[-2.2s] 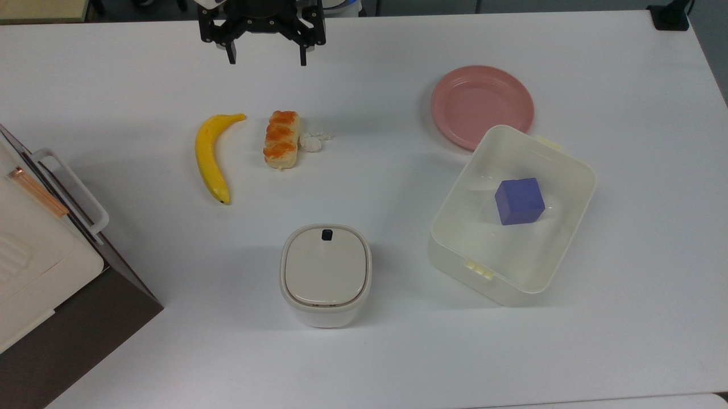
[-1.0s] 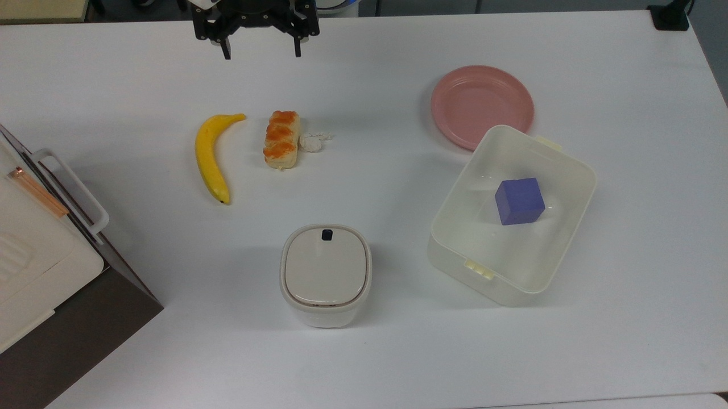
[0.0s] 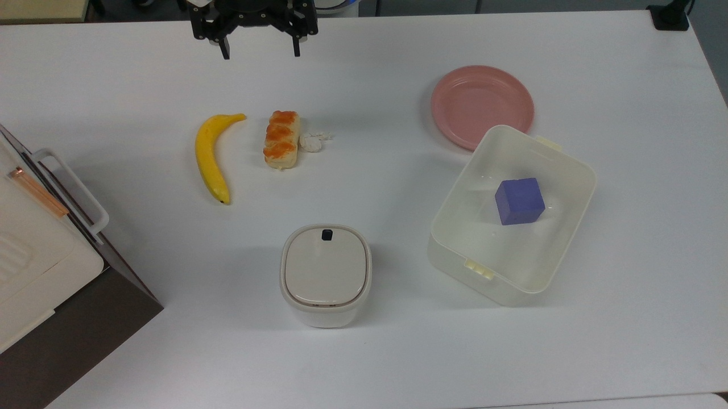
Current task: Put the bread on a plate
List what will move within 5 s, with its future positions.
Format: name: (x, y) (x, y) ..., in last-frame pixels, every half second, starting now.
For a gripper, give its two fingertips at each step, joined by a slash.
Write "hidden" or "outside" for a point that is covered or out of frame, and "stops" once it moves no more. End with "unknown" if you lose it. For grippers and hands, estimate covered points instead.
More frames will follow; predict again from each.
gripper: (230, 54)/(293, 52) (230, 54)/(293, 52) (230, 52)/(293, 50) (234, 86)/(290, 85) (242, 101)/(294, 99) (248, 117)/(297, 116) (246, 134)/(292, 134) (249, 135)/(294, 135) (268, 140)/(289, 139) (269, 140)/(288, 140) (285, 137)/(305, 136)

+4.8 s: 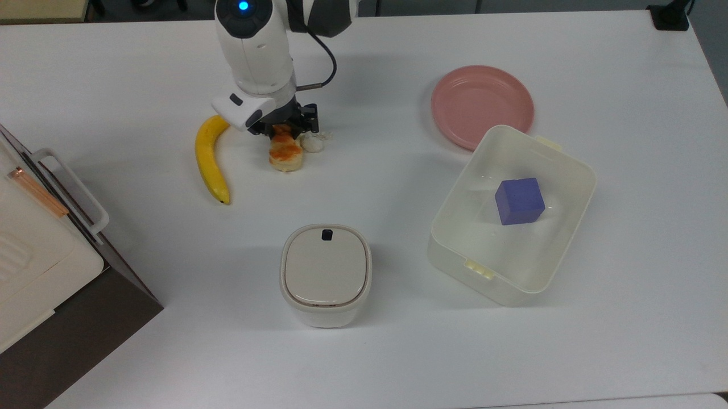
golden bread roll: (284, 143) (300, 134) (330, 134) (404, 119) (468, 97) (481, 92) (462, 99) (465, 106) stops
gripper: (276, 141)/(295, 140) (291, 128)/(310, 127) (318, 129)/(339, 126) (399, 114)/(420, 107) (455, 90)/(475, 81) (469, 86)/(488, 77) (461, 89)/(498, 70) (453, 85)/(497, 66) (363, 89)/(418, 80) (284, 77)/(345, 80) (260, 65)/(323, 71)

